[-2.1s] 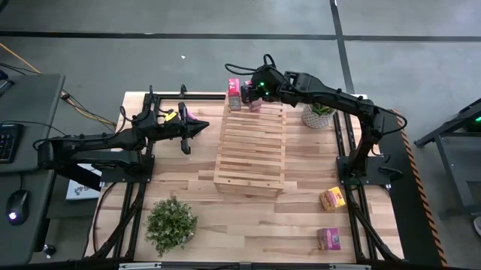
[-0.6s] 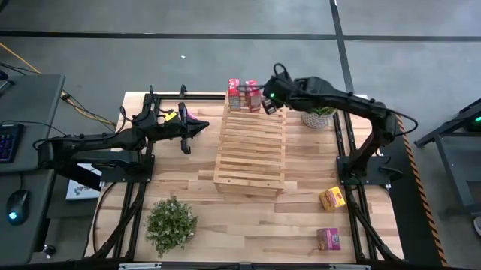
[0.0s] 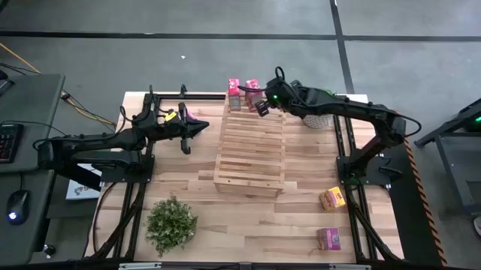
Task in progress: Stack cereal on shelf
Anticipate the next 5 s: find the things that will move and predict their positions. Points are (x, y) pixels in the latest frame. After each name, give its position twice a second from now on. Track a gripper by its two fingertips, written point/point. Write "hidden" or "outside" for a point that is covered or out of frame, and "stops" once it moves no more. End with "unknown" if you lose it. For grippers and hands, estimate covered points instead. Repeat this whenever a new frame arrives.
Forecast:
robot's right gripper: (268, 93)/(268, 93) (261, 98)/(261, 98) (260, 102)/(260, 102) (262, 91)/(262, 91) (260, 88)/(260, 88) (286, 100)/(286, 100) (302, 158)/(302, 158) (325, 180)/(325, 180) (326, 178)/(330, 177) (324, 176)/(334, 174) (325, 194)/(339, 188)

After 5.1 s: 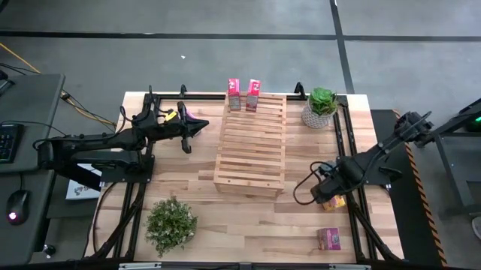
yellow cereal box: (332, 199) hidden (330, 211) (330, 218) (331, 224) stops
robot's right gripper: (324, 197)/(338, 191) (326, 199)/(340, 193) (319, 202)/(332, 196) (318, 208)/(331, 202) (320, 216)/(332, 209) (322, 224)/(335, 218) (323, 230)/(335, 223) (321, 235)/(333, 229) (331, 253)/(347, 250) (330, 250)/(348, 246) (313, 233)/(330, 228)

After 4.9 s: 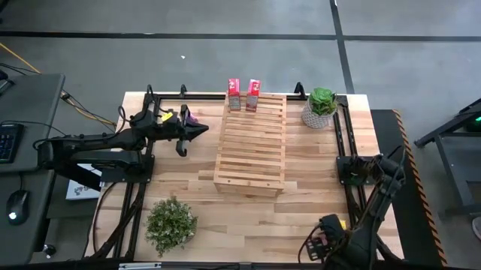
robot's left gripper: (209, 128)/(209, 128) (206, 121)/(206, 121) (206, 116)/(206, 117) (204, 113)/(204, 113) (205, 118)/(205, 118) (206, 126)/(206, 127) stops
robot's right gripper: (322, 243)/(339, 239) (290, 154)/(303, 144) (296, 133)/(310, 127) (277, 152)/(287, 145) (308, 184)/(313, 171) (339, 222)/(339, 204) (346, 238)/(345, 219) (344, 239)/(344, 221) (339, 234)/(339, 217) (340, 234)/(340, 220) (349, 218)/(350, 211)

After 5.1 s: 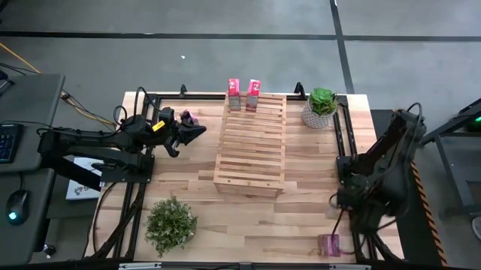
yellow cereal box: hidden (268, 107) (266, 111) (262, 117) (260, 120) (260, 121) (259, 121) (259, 121) (256, 122) (253, 122) (252, 123)
robot's right gripper: (351, 214)/(352, 206) (292, 134)/(296, 128) (268, 127)/(274, 122) (263, 126)/(270, 121) (258, 124)/(269, 117) (254, 116)/(265, 109) (280, 108)/(290, 99) (281, 122)/(281, 122) (269, 126)/(269, 126) (259, 128)/(259, 128) (257, 127)/(257, 127)

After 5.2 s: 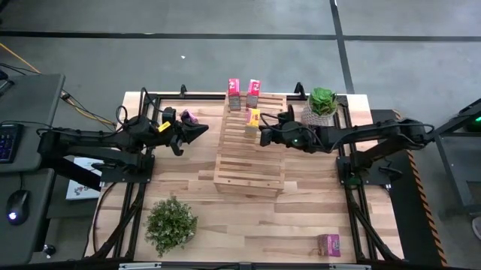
yellow cereal box: hidden (176, 122) (176, 122) (176, 122) (177, 122) (174, 119) (172, 108) (190, 104) (226, 119) (225, 123) (224, 127)
robot's left gripper: (208, 127)/(208, 127) (187, 110)/(194, 115) (160, 115)/(174, 114) (163, 118)/(176, 115) (165, 122)/(177, 119) (168, 122)/(175, 120) (153, 101)/(159, 100) (192, 103)/(197, 105) (218, 115)/(224, 117) (223, 117)/(229, 120) (222, 115)/(231, 120)
robot's right gripper: (259, 127)/(259, 127) (276, 122)/(276, 122) (275, 127)/(275, 127) stops

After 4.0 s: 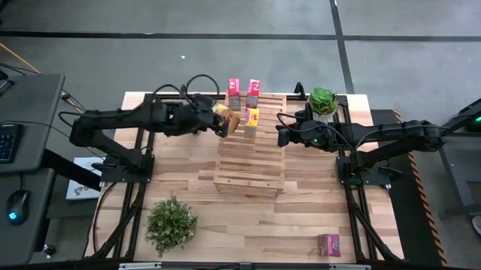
yellow cereal box: (226, 119) (225, 123) (224, 127) (224, 129) (224, 129) (224, 129) (225, 129) (228, 130) stops
robot's left gripper: (218, 115)/(224, 117) (223, 117)/(229, 120) (222, 115)/(231, 120) (224, 114)/(233, 118) (224, 108)/(233, 113) (176, 88)/(182, 91) (204, 125)/(204, 125) (222, 136)/(222, 136) (227, 132)/(227, 132) (218, 135)/(218, 135) (232, 157)/(232, 157)

